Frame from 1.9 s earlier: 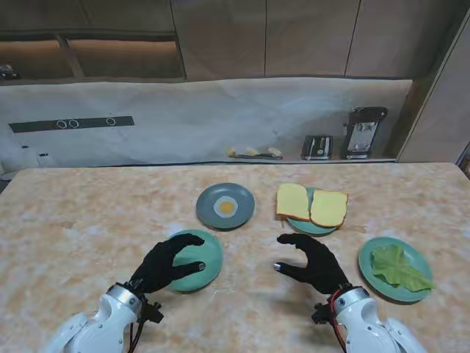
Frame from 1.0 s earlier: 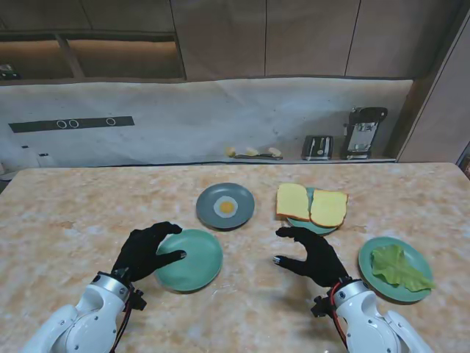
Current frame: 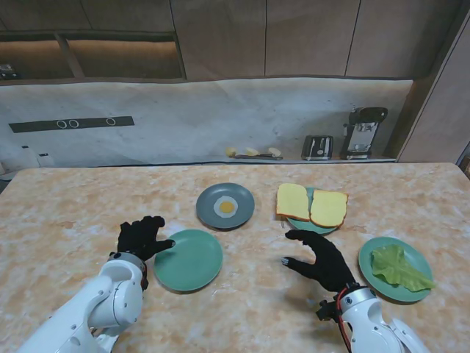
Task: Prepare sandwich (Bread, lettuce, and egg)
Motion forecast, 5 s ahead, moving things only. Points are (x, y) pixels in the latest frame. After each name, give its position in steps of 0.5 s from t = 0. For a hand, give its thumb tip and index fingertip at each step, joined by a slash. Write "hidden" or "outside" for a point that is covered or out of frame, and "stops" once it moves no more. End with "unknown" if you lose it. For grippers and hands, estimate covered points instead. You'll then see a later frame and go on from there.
green plate: (189, 260) (189, 260) (189, 260) (189, 261) (194, 263) (205, 269) (218, 278) (228, 285) (232, 288) stops
left hand: (173, 243)/(162, 223) (171, 245)/(161, 223) (170, 248)/(162, 226) (170, 251)/(164, 230) (173, 255)/(168, 233) (183, 261)/(179, 238) (196, 268)/(192, 245) (210, 270)/(206, 249) (216, 265)/(211, 243) (208, 259)/(203, 232) (200, 264)/(196, 235)
right hand: (283, 261)/(286, 235) (284, 261)/(287, 236) (284, 261)/(287, 237) (284, 263)/(286, 239) (283, 264)/(285, 241) (283, 266)/(285, 243) (284, 268)/(286, 244) (285, 269)/(288, 246) (285, 267)/(287, 244) (283, 259)/(286, 235) (302, 229)/(308, 208)

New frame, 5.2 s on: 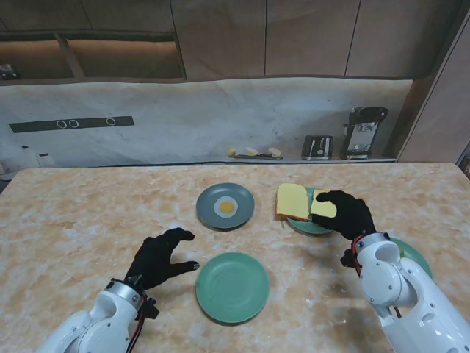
left hand: (198, 265)/(193, 237) (195, 262)/(190, 235) (193, 259)/(188, 233) (192, 258)/(186, 232) (191, 257)/(186, 231) (190, 256)/(185, 231) (189, 256)/(184, 231) (187, 256)/(183, 231) (186, 256)/(182, 231) stops
right hand: (310, 217)/(317, 198) (331, 199)/(346, 185) (334, 193)/(354, 182) (335, 192)/(358, 184) (331, 192)/(355, 187) (328, 191)/(352, 190) (327, 192)/(350, 193) (329, 194)/(347, 195) (332, 195)/(344, 196) (331, 192)/(342, 193) (329, 188)/(339, 190)

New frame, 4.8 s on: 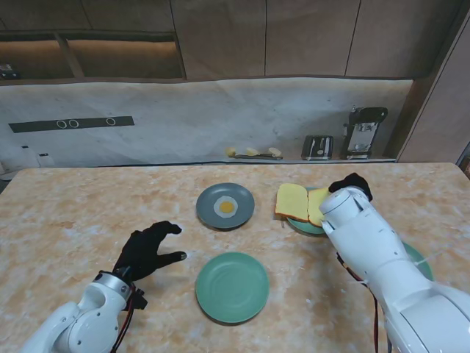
bread slice: (325, 207) (325, 205) (325, 202) (323, 197) (312, 202) (284, 226) (259, 248) (242, 264) (234, 275) (229, 285) (230, 289)
left hand: (184, 255)/(180, 230) (182, 256)/(177, 231) (180, 257)/(175, 231) (180, 256)/(175, 231) (179, 255)/(174, 230) (176, 255)/(172, 228) (178, 260)/(174, 233) (181, 273)/(181, 242) (183, 277)/(183, 245) stops
right hand: (329, 189)/(339, 190) (329, 186)/(338, 188) (326, 182)/(336, 185) (322, 179)/(332, 181) (314, 183)/(324, 185) (288, 206)/(298, 208) (263, 225)/(273, 228) (247, 240)/(256, 243) (240, 249)/(249, 253) (234, 257)/(243, 261) (235, 262)/(244, 266)

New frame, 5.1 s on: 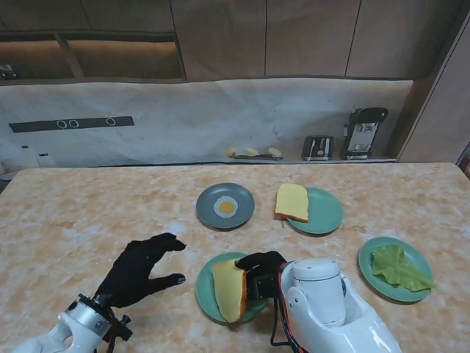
bread slice: (230, 290) (235, 289) (237, 288) stops
left hand: (184, 279)/(184, 246) (184, 279)/(185, 246) (183, 278)/(184, 246) (182, 278)/(183, 246) (182, 278)/(182, 246) (183, 278)/(184, 246) (188, 278)/(189, 247) (194, 280)/(195, 248) (197, 280)/(200, 249) (200, 281)/(202, 250) (201, 281)/(203, 250)
right hand: (236, 263)/(245, 266) (240, 264)/(249, 266) (242, 265)/(251, 264) (243, 264)/(251, 259) (246, 262)/(253, 255) (258, 257)/(263, 247) (283, 247)/(290, 234) (327, 250)/(334, 228) (358, 256)/(366, 227) (369, 265)/(379, 234) (375, 272)/(388, 244)

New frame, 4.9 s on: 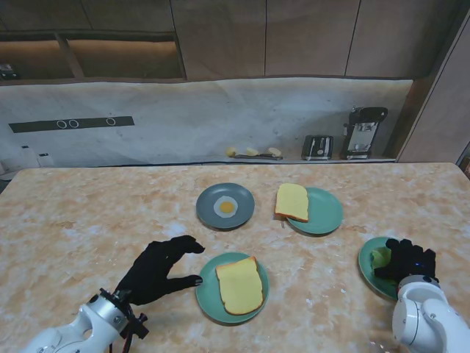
lettuce leaf: (399, 269) (399, 269) (399, 270) (398, 268) (399, 265) (369, 257) (318, 252) (272, 258) (251, 266) (243, 271) (236, 279)
left hand: (201, 281)/(203, 250) (201, 280)/(203, 249) (201, 279)/(203, 249) (201, 279)/(203, 249) (199, 277)/(201, 246) (195, 277)/(197, 246) (192, 278)/(193, 247) (194, 280)/(196, 248) (204, 286)/(207, 253) stops
right hand: (375, 272)/(388, 243) (374, 274)/(388, 248) (373, 270)/(385, 248) (375, 268)/(384, 249) (377, 265)/(383, 245) (350, 254)/(350, 236) (302, 251)/(296, 236) (260, 257)/(251, 245) (238, 265)/(229, 255) (228, 272)/(219, 261) (222, 285)/(211, 268)

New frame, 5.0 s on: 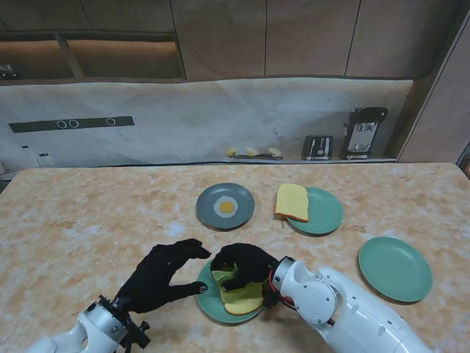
lettuce leaf: (236, 279) (236, 293) stops
left hand: (206, 288)/(209, 255) (204, 287)/(208, 254) (203, 285)/(207, 253) (202, 274)/(204, 244) (203, 262)/(204, 233) (213, 239)/(216, 214) (219, 223)/(221, 200) (227, 217)/(228, 195) (231, 216)/(232, 196) stops
right hand: (222, 285)/(211, 268) (231, 307)/(214, 284) (234, 293)/(219, 263) (253, 282)/(244, 250) (268, 273)/(265, 241) (276, 275)/(276, 242) (280, 276)/(281, 243) (283, 276)/(286, 243) stops

